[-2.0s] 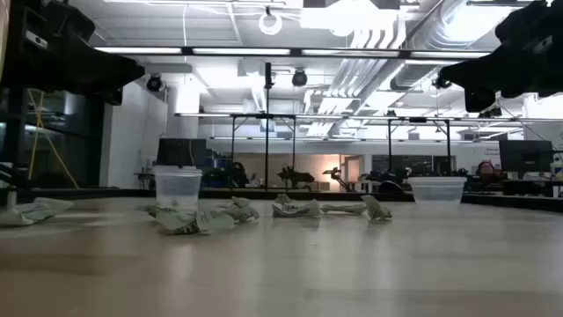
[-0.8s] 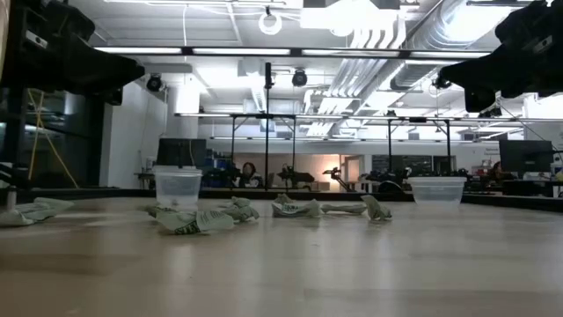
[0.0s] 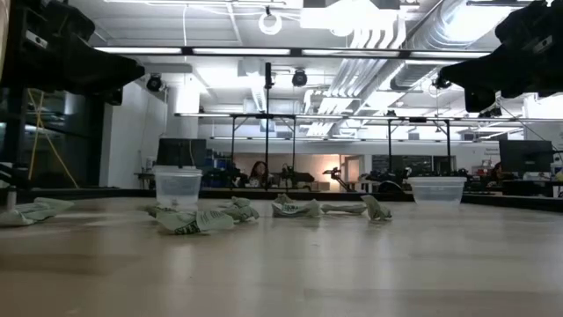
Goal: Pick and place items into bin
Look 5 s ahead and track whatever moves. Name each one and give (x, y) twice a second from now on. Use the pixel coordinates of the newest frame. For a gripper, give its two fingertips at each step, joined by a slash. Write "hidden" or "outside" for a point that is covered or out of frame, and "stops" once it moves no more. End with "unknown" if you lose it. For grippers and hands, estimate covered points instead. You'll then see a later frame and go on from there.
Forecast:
robot's left gripper: (142, 72)/(132, 64) (142, 72)/(132, 64) (142, 72)/(132, 64) (142, 72)/(132, 64) (144, 72)/(135, 64) (151, 81)/(148, 75) stops
robot's right gripper: (444, 73)/(444, 73) (444, 73)/(444, 73) (444, 73)/(444, 73) (443, 71)/(443, 71) (438, 75)/(437, 75) (411, 74)/(406, 82) (363, 121)/(353, 119) (338, 177)/(330, 172) (351, 198)/(342, 194) (356, 216)/(346, 211) (355, 216)/(348, 213)

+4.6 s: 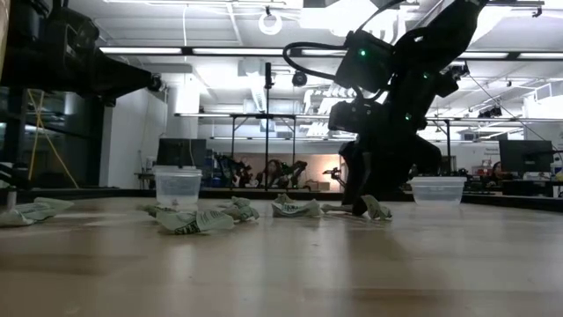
flat crumpled green wrapper: (343, 209) (338, 203) (349, 188) (388, 163) (417, 161) (433, 193) (435, 199) stops
robot's right gripper: (356, 216)/(346, 211) (353, 216)/(348, 212) (343, 183)/(343, 183) (398, 158)/(398, 158) (433, 155)/(433, 155) (439, 162)/(440, 161) (325, 121)/(327, 126) (292, 169)/(296, 169) (280, 190)/(285, 188) (284, 202)/(290, 199) (284, 200)/(287, 199)

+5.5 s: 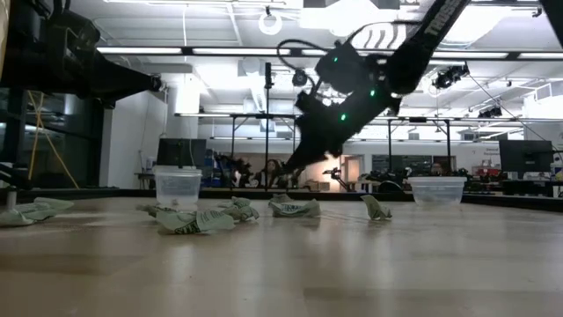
small crumpled green wrapper: (281, 202) (281, 202) (279, 202) (319, 183) (369, 159) (407, 167) (437, 195) stops
crumpled green wrapper: (376, 209) (376, 209) (376, 209) (376, 209) (376, 209) (376, 209) (376, 209) (376, 209) (374, 208) (378, 194) (395, 163)
robot's right gripper: (286, 168)/(287, 168) (280, 185)/(283, 183) (280, 203)/(284, 199) (279, 196)/(279, 196) (341, 157)/(341, 157) (433, 155)/(433, 155) (436, 169)/(439, 166) (354, 133)/(346, 141) (389, 213)/(371, 210) (375, 215)/(371, 214) (390, 168)/(390, 168)

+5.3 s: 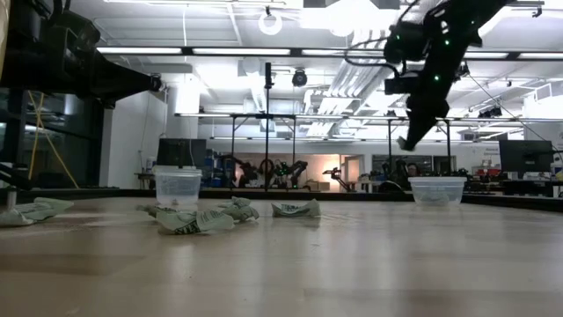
crumpled green wrapper: (406, 144) (428, 193) stops
robot's left gripper: (151, 85)/(148, 80) (151, 85)/(148, 80) (151, 85)/(148, 80) (152, 85)/(150, 80) (153, 79)/(150, 72) (182, 79)/(182, 62) (244, 124)/(250, 121) (238, 169)/(255, 169) (236, 199)/(254, 201) (238, 202)/(254, 206) (244, 189)/(260, 193)
robot's right gripper: (408, 149)/(408, 149) (430, 163)/(431, 163) (349, 127)/(349, 132) (387, 107)/(387, 110) (413, 92)/(413, 94) (414, 98)/(414, 99) (418, 120)/(418, 121) (420, 127)/(420, 128) stops

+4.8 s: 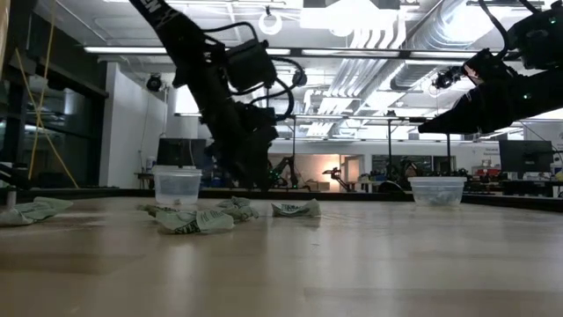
crumpled green wrapper: (235, 203) (234, 203) (233, 203) (226, 196) (212, 178) (200, 154) (184, 154) (183, 180) (190, 195) stops
tall clear plastic tub: (178, 188) (178, 188) (178, 188) (178, 188) (178, 188) (178, 188) (178, 188) (185, 188) (192, 188) stops
robot's left gripper: (252, 187)/(268, 190) (240, 194)/(255, 200) (241, 206)/(252, 213) (245, 211)/(246, 213) (226, 176)/(226, 177) (208, 163)/(208, 164) (195, 163)/(195, 163) (190, 169)/(190, 173) (263, 145)/(262, 143) (307, 145)/(301, 143) (303, 213)/(296, 221)
robot's right gripper: (421, 130)/(420, 130) (421, 130)/(421, 130) (421, 131)/(421, 131) (421, 131)/(421, 131) (422, 132)/(421, 132) (422, 134)/(422, 134) (423, 137)/(423, 137) (423, 137)/(423, 137) (424, 138)/(423, 138) stops

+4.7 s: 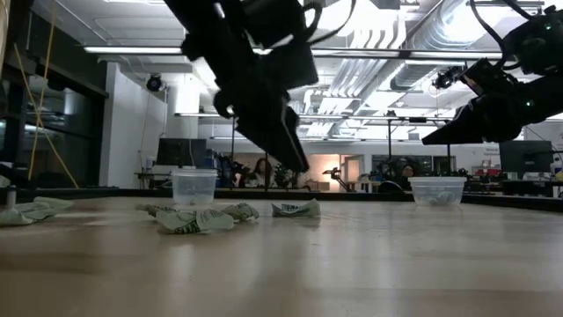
printed green wrapper: (296, 210) (296, 210) (264, 199) (224, 159) (203, 166) (194, 177) (197, 188) stops
crumpled green wrapper: (161, 211) (161, 211) (161, 211) (161, 211) (161, 211) (161, 211) (161, 211) (160, 213) (162, 214) (170, 202) (183, 182)
robot's left gripper: (310, 173)/(302, 174) (302, 219)/(296, 227) (267, 203)/(267, 204) (226, 158)/(226, 158) (200, 163)/(200, 164) (200, 165)/(200, 170) (255, 158)/(242, 152) (203, 202)/(182, 202) (188, 221)/(166, 226) (180, 228)/(171, 229) (212, 147)/(211, 147)

